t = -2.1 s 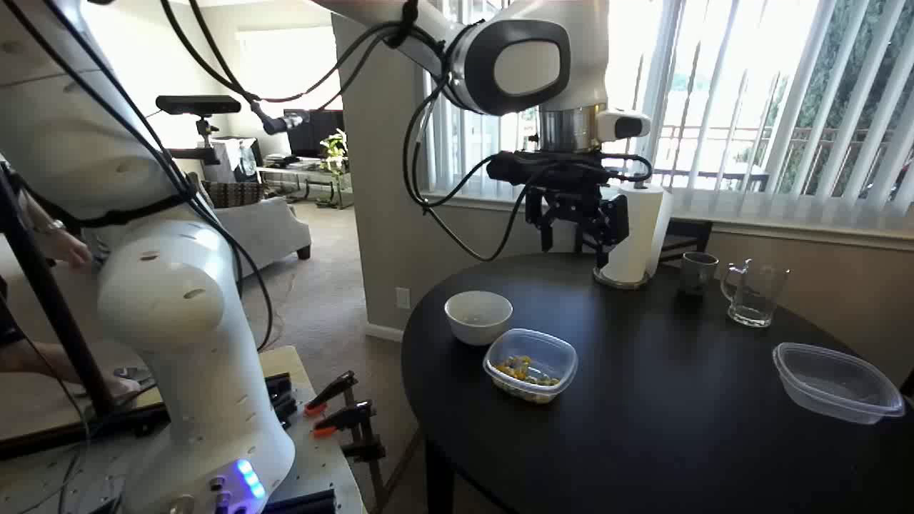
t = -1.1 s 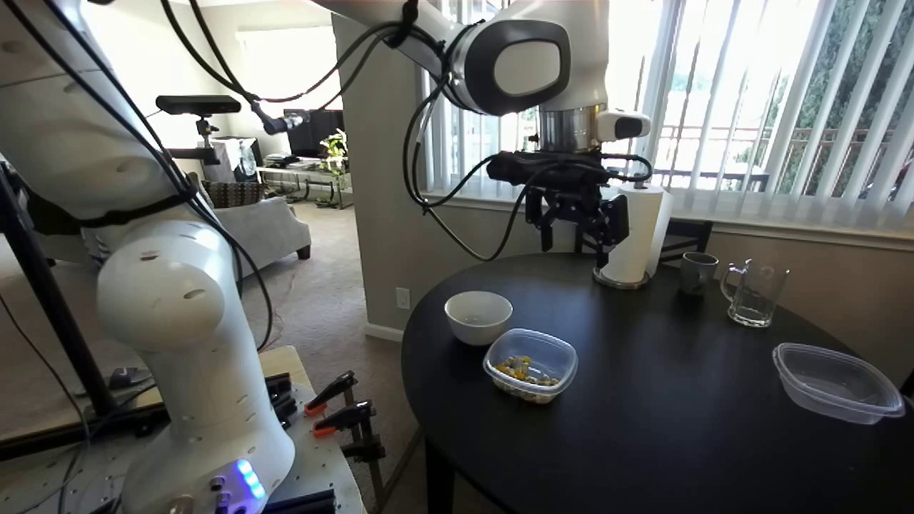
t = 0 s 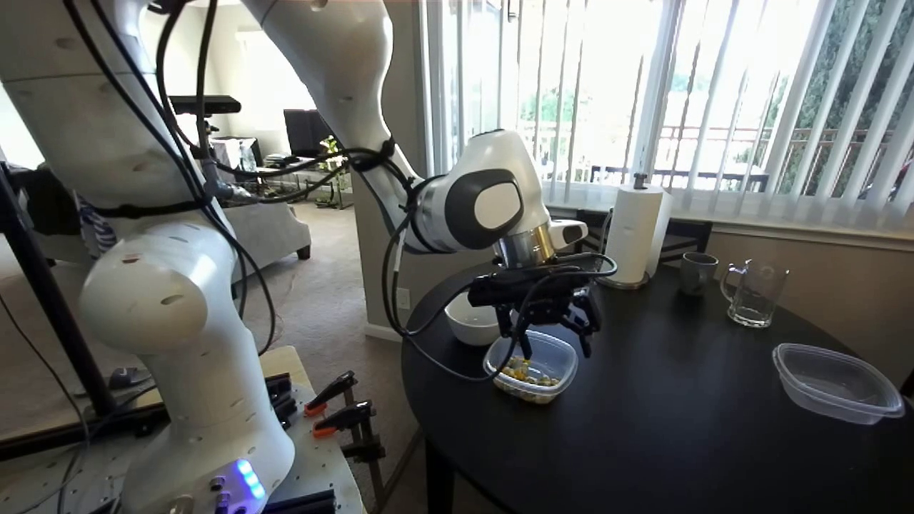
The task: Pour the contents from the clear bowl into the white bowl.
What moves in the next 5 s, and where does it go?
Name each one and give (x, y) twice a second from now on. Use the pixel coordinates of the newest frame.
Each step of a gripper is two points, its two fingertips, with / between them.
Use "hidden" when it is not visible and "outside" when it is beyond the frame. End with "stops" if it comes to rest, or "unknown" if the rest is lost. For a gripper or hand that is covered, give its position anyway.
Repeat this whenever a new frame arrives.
clear plastic container with yellow candies: (530, 366) (530, 366) (530, 366) (530, 366) (530, 366) (530, 366) (535, 365) (544, 365) stops
gripper: (585, 355)/(532, 357) (553, 351)/(503, 354) (542, 341)/(494, 345) (506, 325)/(464, 323) (505, 325)/(466, 320) (522, 354)/(483, 348) (516, 366)/(495, 363) (519, 365)/(509, 364) (530, 367)/(502, 361) stops

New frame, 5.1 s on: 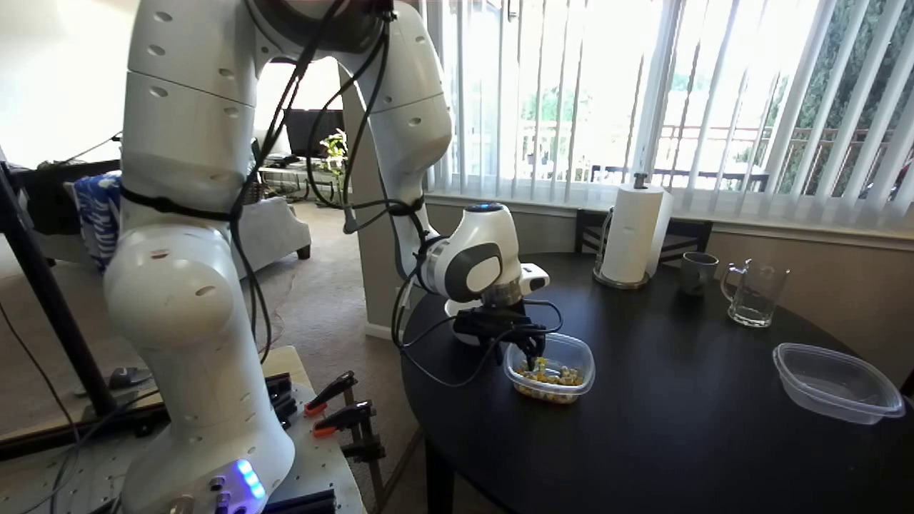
clear plastic container with yellow candies: (548, 367) (553, 369) (555, 368) (551, 346) (531, 312) (497, 277) (459, 252) (444, 242) (438, 237) (432, 232) (443, 233)
gripper: (530, 368)/(501, 363) (519, 366)/(509, 364) (521, 357)/(518, 356) (522, 342)/(519, 342) (501, 305)/(498, 306) (470, 279)/(467, 279) (426, 247)/(423, 248) (416, 253)/(413, 253) (424, 230)/(421, 230) (407, 219)/(404, 218) (416, 210)/(414, 209)

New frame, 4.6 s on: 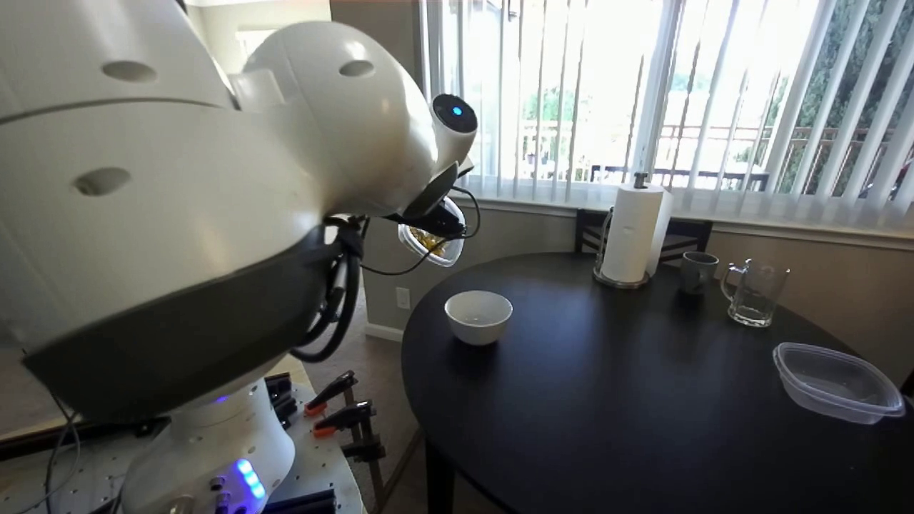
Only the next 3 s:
clear plastic container with yellow candies: (431, 231) (446, 233) (455, 242) (456, 253) hidden hidden hidden
gripper: (407, 216)/(404, 215) (421, 209)/(418, 207) (438, 219)/(436, 217) (444, 228)/(442, 227) (455, 226)/(453, 225) (458, 229)/(457, 227) (452, 235)/(450, 233)

